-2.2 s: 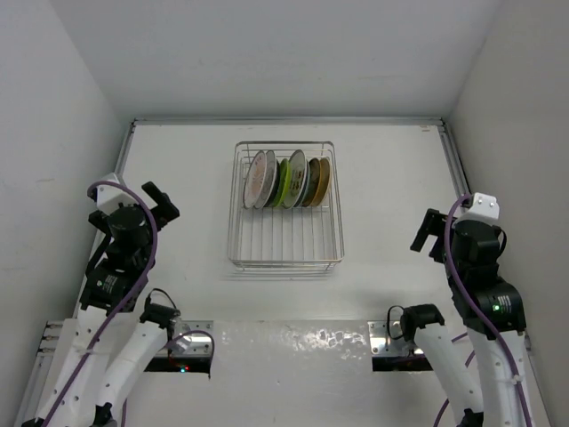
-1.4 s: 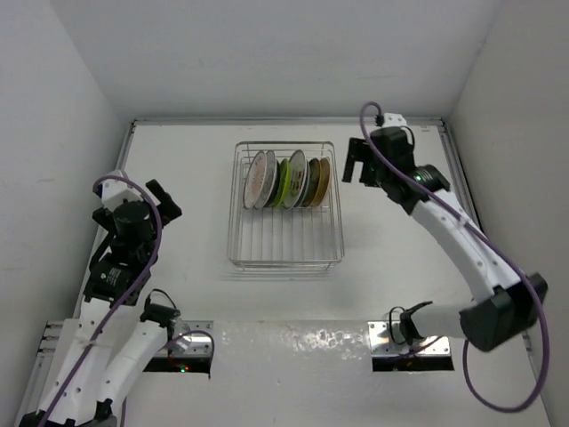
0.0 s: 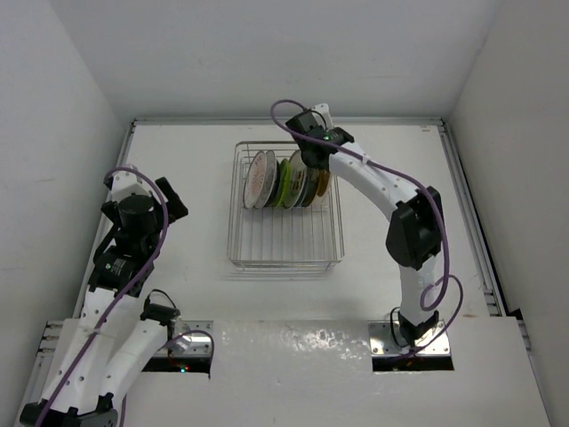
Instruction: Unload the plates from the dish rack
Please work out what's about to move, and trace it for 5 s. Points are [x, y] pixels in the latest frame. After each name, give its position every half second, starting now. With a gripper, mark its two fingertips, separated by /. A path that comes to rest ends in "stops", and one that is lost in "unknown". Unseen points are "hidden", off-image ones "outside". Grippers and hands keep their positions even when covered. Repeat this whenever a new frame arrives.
beige plate: [324, 173] [379, 162] [393, 174] [382, 183] hidden [382, 183] stops
yellow patterned plate: [311, 182] [311, 182] [311, 182] [311, 182] [311, 182] [311, 182] [314, 174] [350, 166] [401, 170] [387, 181] [383, 181]
robot's right gripper: [335, 159]/[335, 158] [407, 139]/[408, 139] [402, 184]/[406, 187] [362, 156]/[392, 164] [326, 166]/[338, 164] [319, 174]/[329, 171] [323, 169]/[324, 169] [357, 136]/[359, 136] [417, 172]/[417, 172] [393, 176]/[408, 193] [368, 175]/[397, 184]

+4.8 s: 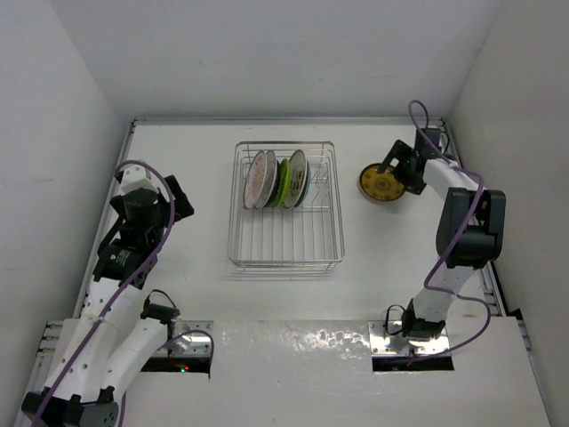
white plate with red characters: [294, 179] [294, 179] [294, 179] [294, 179] [294, 179] [296, 168] [361, 154] [394, 227] [385, 240] [387, 245] [383, 243]
robot's right gripper: [381, 173]/[405, 188] [312, 162]/[341, 159] [313, 167]/[328, 167] [299, 161]/[306, 160] [299, 158]/[302, 157] [303, 152]/[303, 152] [365, 132]/[366, 132] [419, 216]/[420, 216] [412, 243]/[417, 246] [388, 202]/[420, 213] [315, 173]/[340, 172]

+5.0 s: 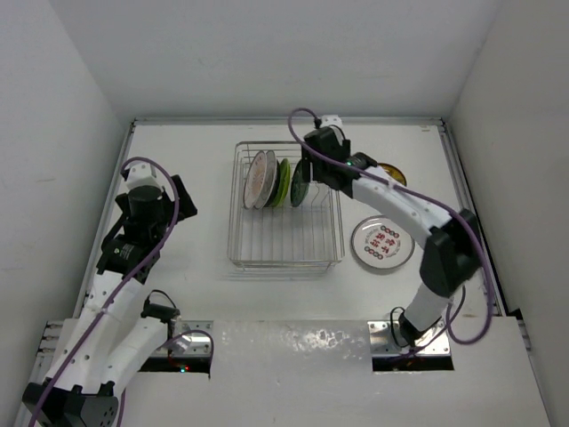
teal patterned plate: [301, 182] [301, 182] [301, 175] [397, 153] [396, 170] [385, 180] stops
white plate with orange sunburst: [255, 180] [255, 180] [255, 180] [255, 180] [255, 180] [255, 180] [255, 180] [254, 179] [254, 169] [266, 150] [301, 171]
robot's left gripper: [153, 208]/[188, 196] [152, 207]/[187, 196] [152, 207]/[187, 196] [152, 207]/[187, 196] [153, 207]/[188, 196] [171, 191]/[205, 184] [238, 176]/[261, 173] [254, 180]/[267, 179] [258, 172]/[259, 172] [266, 138]/[267, 138] [304, 191]/[304, 192]
robot's right gripper: [311, 171]/[336, 169] [306, 171]/[312, 169] [312, 160]/[313, 159] [417, 141]/[418, 141] [413, 175]/[414, 176] [394, 177]/[412, 195] [381, 178]/[410, 191] [373, 208]/[403, 217] [373, 211]/[404, 220] [363, 191]/[391, 202] [364, 149]/[383, 166]

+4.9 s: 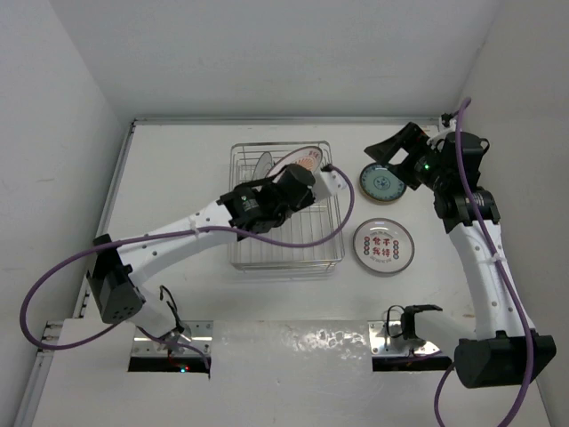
white plate with orange sunburst: [294, 167] [324, 183] [360, 201] [397, 227] [387, 243] stops
white plate with dark rim: [262, 181] [262, 181] [262, 181] [262, 181] [262, 181] [262, 181] [262, 181] [262, 180] [264, 161] [300, 158] [343, 177]
robot's left gripper: [293, 186]/[294, 188] [334, 212]/[334, 213] [326, 190]/[334, 223] [260, 204]/[293, 223] [237, 191]/[275, 194] [244, 183]/[279, 181] [259, 169]/[279, 165] [270, 170]/[273, 170] [268, 158]/[269, 158] [306, 131]/[307, 132] [351, 203]/[351, 204]
robot's right gripper: [367, 149]/[389, 166] [357, 168]/[364, 176] [383, 190]/[384, 191] [422, 228]/[422, 228] [403, 246]/[413, 261] [403, 227]/[426, 248] [409, 211]/[435, 230] [404, 213]/[430, 230] [403, 213]/[429, 230] [396, 165]/[407, 186] [391, 161]/[406, 177]

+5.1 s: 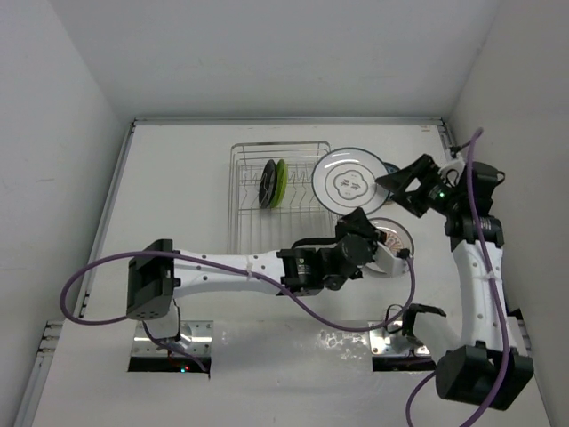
white plate with dark rim: [350, 181] [368, 202] [396, 228] [389, 238] [386, 242] stops
black plate: [269, 184] [269, 184] [269, 184] hidden [269, 184] [269, 184] [269, 184] [268, 183] [268, 164] [288, 143] [329, 164]
robot's left gripper: [361, 209]/[361, 211] [370, 204]/[374, 237] [287, 189]/[323, 211] [251, 186]/[288, 191] [253, 183]/[288, 182] [257, 180]/[290, 177] [263, 172]/[276, 169] [274, 179]/[278, 178] [274, 162]/[276, 162] [297, 148]/[298, 149] [344, 206]/[344, 208]
robot's right gripper: [378, 179]/[391, 194] [387, 194]/[387, 195] [412, 226]/[413, 227] [385, 239]/[411, 254] [392, 235]/[423, 245] [381, 225]/[413, 230] [375, 220]/[408, 225] [373, 226]/[405, 230] [373, 225]/[405, 229] [360, 170]/[385, 184] [353, 164]/[366, 175]

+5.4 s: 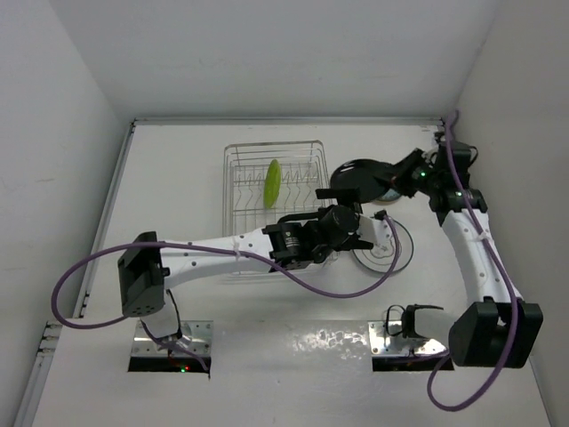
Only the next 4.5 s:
black plate: [361, 181] [379, 182] [385, 181] stops
lime green plate: [272, 183] [272, 183] [272, 183] [272, 183] [275, 179] [273, 169] [294, 141] [317, 168] [331, 177] [374, 175]
robot's left gripper: [338, 188]/[348, 223] [290, 188]/[320, 209] [264, 185]/[299, 194] [260, 170]/[289, 169] [278, 177]/[284, 176] [278, 160]/[280, 160] [281, 120]/[284, 120] [325, 186]/[326, 188] [338, 188]/[339, 194] [294, 174]/[322, 199]
robot's right gripper: [378, 174]/[378, 175] [404, 183]/[405, 184] [395, 162]/[416, 181] [383, 167]/[411, 182] [373, 199]/[401, 211] [372, 198]/[400, 210] [358, 157]/[380, 172] [354, 137]/[371, 157] [343, 174]/[344, 175] [390, 171]/[391, 172]

